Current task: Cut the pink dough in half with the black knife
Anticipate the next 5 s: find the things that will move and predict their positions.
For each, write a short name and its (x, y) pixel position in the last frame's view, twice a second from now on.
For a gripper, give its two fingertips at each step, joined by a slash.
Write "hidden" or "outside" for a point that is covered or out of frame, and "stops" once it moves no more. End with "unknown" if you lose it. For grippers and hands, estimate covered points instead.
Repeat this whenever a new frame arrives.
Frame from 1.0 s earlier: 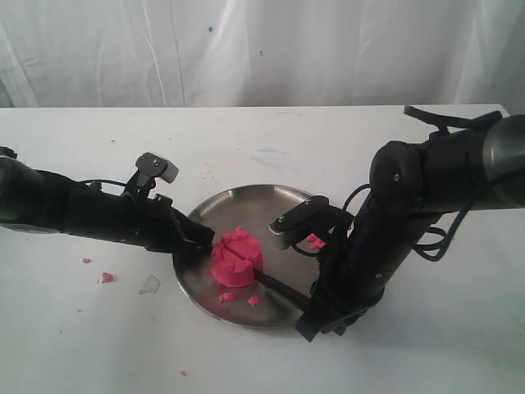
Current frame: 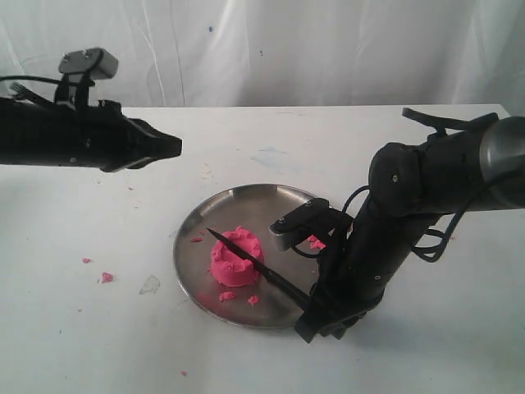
black knife: (267, 273) (266, 287) (261, 292) (266, 285) (269, 271) (278, 249) (299, 216) (305, 209) (300, 218) (295, 226) (291, 231)
pink dough piece: (231, 265) (227, 270) (220, 277) (219, 281) stops
pink dough piece: (243, 250) (243, 250) (243, 250) (245, 249) (253, 242) (258, 238) stops
robot's left gripper: (181, 147)/(183, 147) (144, 59)/(146, 60) (121, 47)/(124, 48) (121, 48)/(124, 49) (121, 49)/(124, 50) (122, 51)/(125, 52) (123, 52)/(126, 53) (124, 53)/(127, 54) (125, 54)/(128, 55) (126, 55)/(128, 56) (120, 65)/(123, 66)
robot's right gripper: (318, 333)/(328, 323) (319, 340)/(329, 330) (313, 348)/(322, 338) (325, 338)/(336, 328) (331, 327)/(342, 318) (312, 252)/(324, 243) (337, 246)/(349, 240) (327, 252)/(339, 246) (325, 255)/(337, 249) (321, 264)/(340, 255) (331, 251)/(342, 244)

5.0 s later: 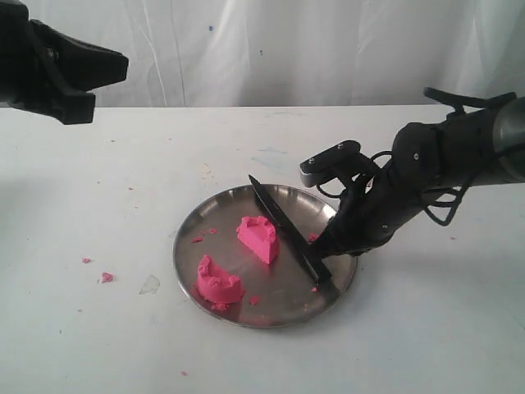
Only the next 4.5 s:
robot's left gripper: (120, 65)/(123, 66) (26, 138)/(30, 139) outside outside outside outside outside outside outside outside
robot's right gripper: (331, 251)/(342, 244) (462, 229)/(462, 229) outside outside outside outside stops

